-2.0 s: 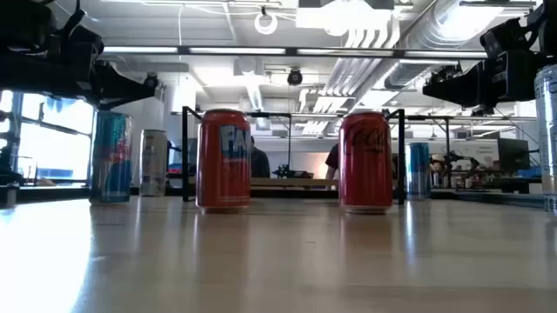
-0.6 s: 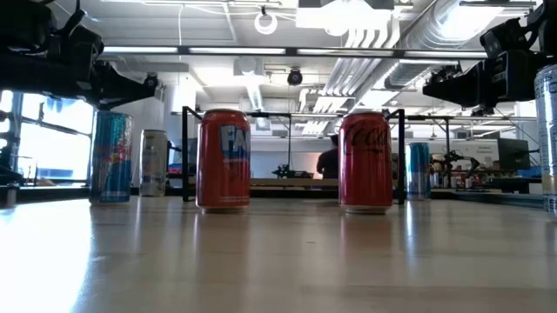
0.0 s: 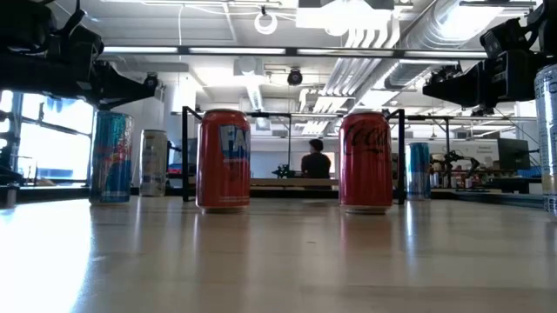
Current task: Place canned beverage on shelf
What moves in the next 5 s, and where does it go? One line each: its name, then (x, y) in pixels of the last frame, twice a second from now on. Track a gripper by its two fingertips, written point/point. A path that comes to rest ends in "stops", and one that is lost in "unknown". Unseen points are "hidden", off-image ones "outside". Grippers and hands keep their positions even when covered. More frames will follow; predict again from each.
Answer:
red Coca-Cola can: (366, 163) (366, 163) (366, 163) (366, 163) (366, 163) (366, 163) (366, 163) (366, 163) (366, 163) (357, 163) (344, 163)
robot's left gripper: (155, 94)/(155, 94) (155, 94)/(155, 94) (155, 94)/(155, 94) (155, 94)/(155, 94) (155, 73)/(155, 73) (156, 78)/(156, 78) (156, 82)/(156, 82) (156, 83)/(156, 83) (155, 83)/(155, 83) (155, 89)/(155, 89) (155, 90)/(155, 90)
robot's right gripper: (423, 92)/(423, 92) (423, 92)/(423, 92) (423, 85)/(423, 85) (423, 63)/(423, 63) (410, 66)/(410, 67) (378, 72)/(378, 72) (353, 76)/(355, 85) (355, 93)/(352, 105) (365, 101)/(358, 115) (368, 121)/(356, 129) (351, 130)/(342, 135)

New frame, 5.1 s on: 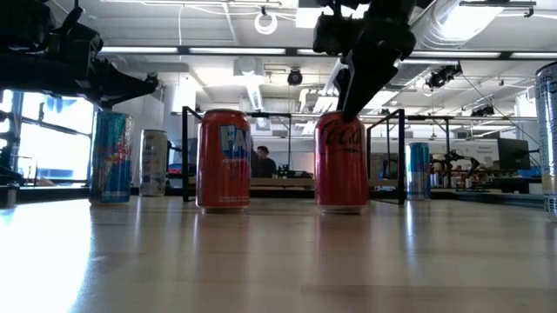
red Coca-Cola can: (341, 163) (343, 150) (344, 136) (344, 136) (343, 145) (342, 153) stops
robot's right gripper: (347, 129)/(339, 135) (335, 95)/(332, 99) (340, 92)/(339, 93) (347, 132)/(347, 133) (347, 126)/(347, 128) (341, 132)/(343, 135) (345, 130)/(347, 133) (346, 124)/(347, 127) (343, 91)/(344, 93) (316, 83)/(316, 84) (348, 67)/(348, 67)

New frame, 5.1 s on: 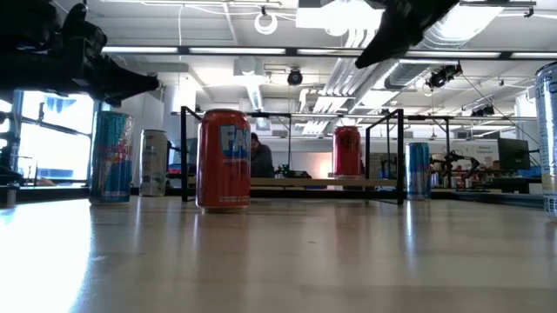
tall white Celsius can: (553, 141) (553, 141) (553, 141) (554, 141) (554, 142) (554, 142) (526, 158) (490, 179) (468, 191) (465, 191) (455, 187)
robot's left gripper: (159, 85)/(159, 85) (161, 90)/(161, 90) (158, 95)/(158, 95) (158, 96)/(158, 96) (158, 96)/(158, 96) (158, 99)/(158, 99) (157, 100)/(157, 100) (156, 97)/(156, 97) stops
robot's right gripper: (359, 64)/(359, 64) (472, 35)/(470, 44) outside/(530, 65) outside/(551, 75) outside/(541, 57) outside outside outside (486, 119)/(486, 119) (408, 151)/(421, 155) (408, 202)/(416, 200)

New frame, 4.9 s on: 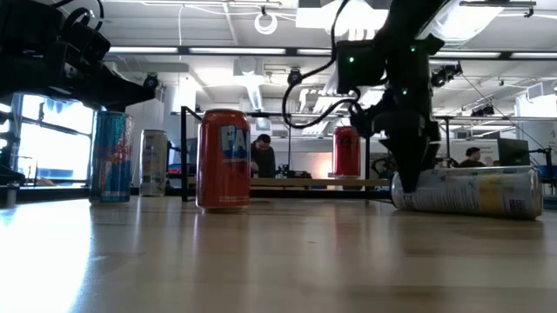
tall white Celsius can: (467, 191) (406, 171) (368, 162) (347, 162) (325, 161) stops
robot's right gripper: (409, 197)/(418, 195) (377, 189)/(385, 189) (325, 117)/(346, 120) (340, 132)/(364, 137) (303, 126)/(333, 126) (302, 126)/(332, 126) (282, 110)/(311, 105) (288, 105)/(314, 97) (308, 92)/(319, 98) (317, 108)/(324, 115) (317, 123)/(324, 126)

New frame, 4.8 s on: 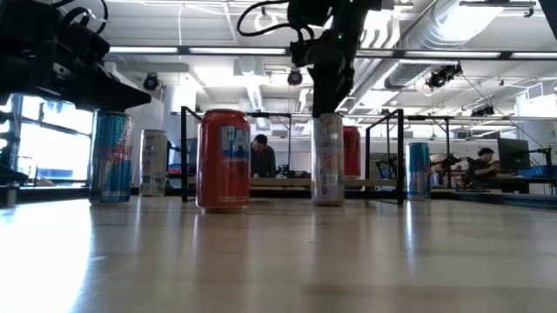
tall white Celsius can: (327, 160) (324, 159) (323, 158) (323, 158) (323, 158) (324, 158) (324, 158) (324, 158) (323, 146) (321, 114) (312, 116)
robot's right gripper: (315, 119)/(323, 122) (318, 124)/(325, 126) (313, 103)/(319, 108) (324, 99)/(329, 102) (319, 114)/(326, 119) (314, 100)/(324, 105) (319, 111)/(331, 117) (316, 111)/(328, 119) (318, 129)/(328, 134) (319, 80)/(322, 88) (314, 93)/(315, 98)

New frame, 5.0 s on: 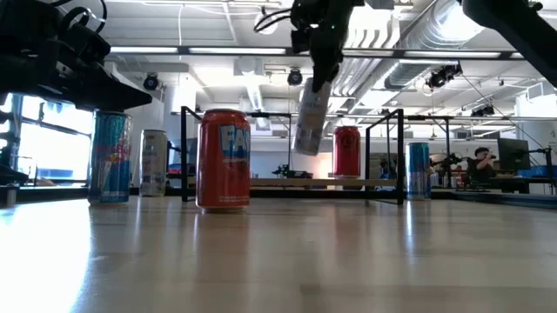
tall white Celsius can: (312, 116) (317, 139) (314, 143) stops
robot's right gripper: (314, 93)/(315, 98) (317, 116)/(317, 120) (313, 117)/(314, 120) (314, 118)/(315, 118) (318, 92)/(320, 89) (301, 102)/(301, 102) (293, 118)/(293, 118) (311, 135)/(311, 135) (312, 129)/(312, 129) (311, 129)/(311, 129) (313, 141)/(313, 141)

